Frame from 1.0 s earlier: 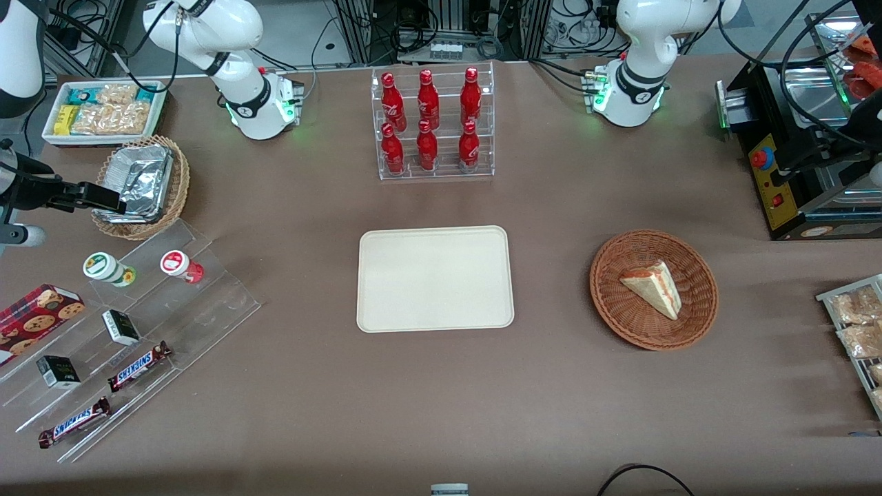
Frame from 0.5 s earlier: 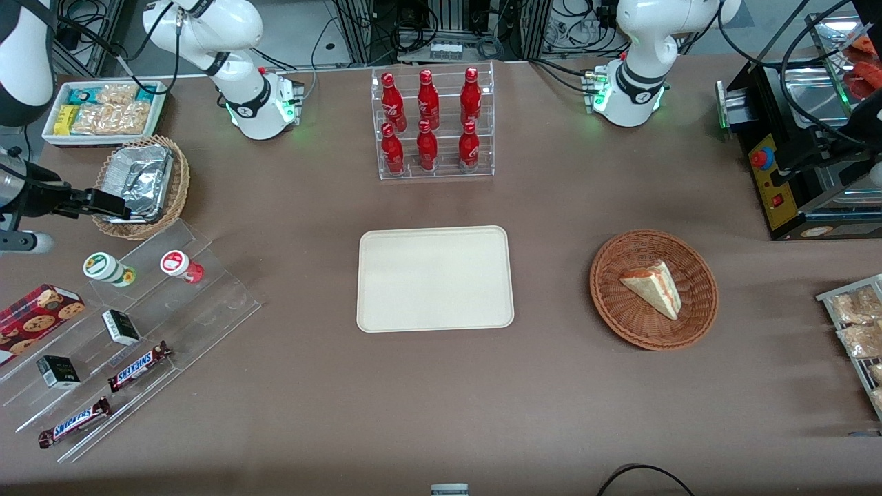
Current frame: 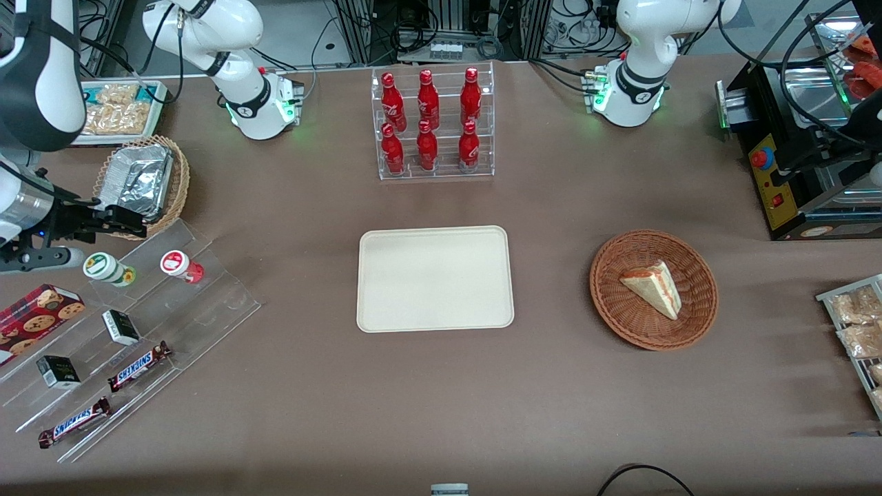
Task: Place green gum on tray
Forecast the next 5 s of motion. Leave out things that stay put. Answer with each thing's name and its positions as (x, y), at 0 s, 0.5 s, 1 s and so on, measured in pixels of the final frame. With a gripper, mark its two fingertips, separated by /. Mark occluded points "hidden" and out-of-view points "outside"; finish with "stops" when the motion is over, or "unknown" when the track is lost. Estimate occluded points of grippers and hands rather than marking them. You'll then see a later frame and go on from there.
green gum bottle: (109, 269) (109, 269) (109, 269) (109, 269) (109, 269) (107, 270) (127, 275) (171, 283) (252, 285) hidden hidden
gripper: (96, 239)/(143, 234) (77, 262)/(120, 238) (67, 273)/(105, 243) (74, 281)/(111, 252) (84, 281)/(119, 254) (92, 276)/(114, 259) (85, 278)/(109, 260) (155, 286)/(179, 271) (232, 285)/(256, 274) (315, 283)/(340, 278) (383, 272)/(407, 272)

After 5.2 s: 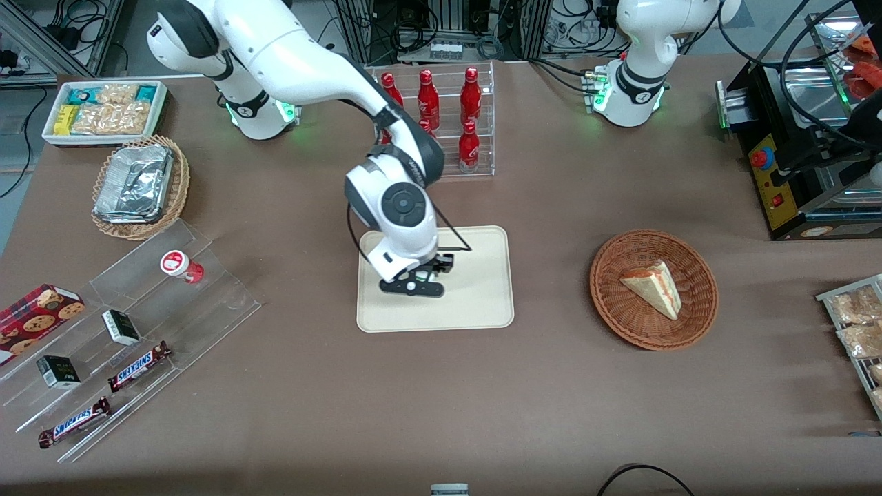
gripper: (410, 271)/(434, 273) (424, 272)/(447, 274) (423, 273)/(445, 275) (415, 273)/(451, 277) (413, 276)/(449, 277) (390, 262)/(430, 260) (329, 264)/(372, 258) (259, 291)/(304, 286) (171, 281)/(215, 279) (120, 247)/(167, 241) unknown

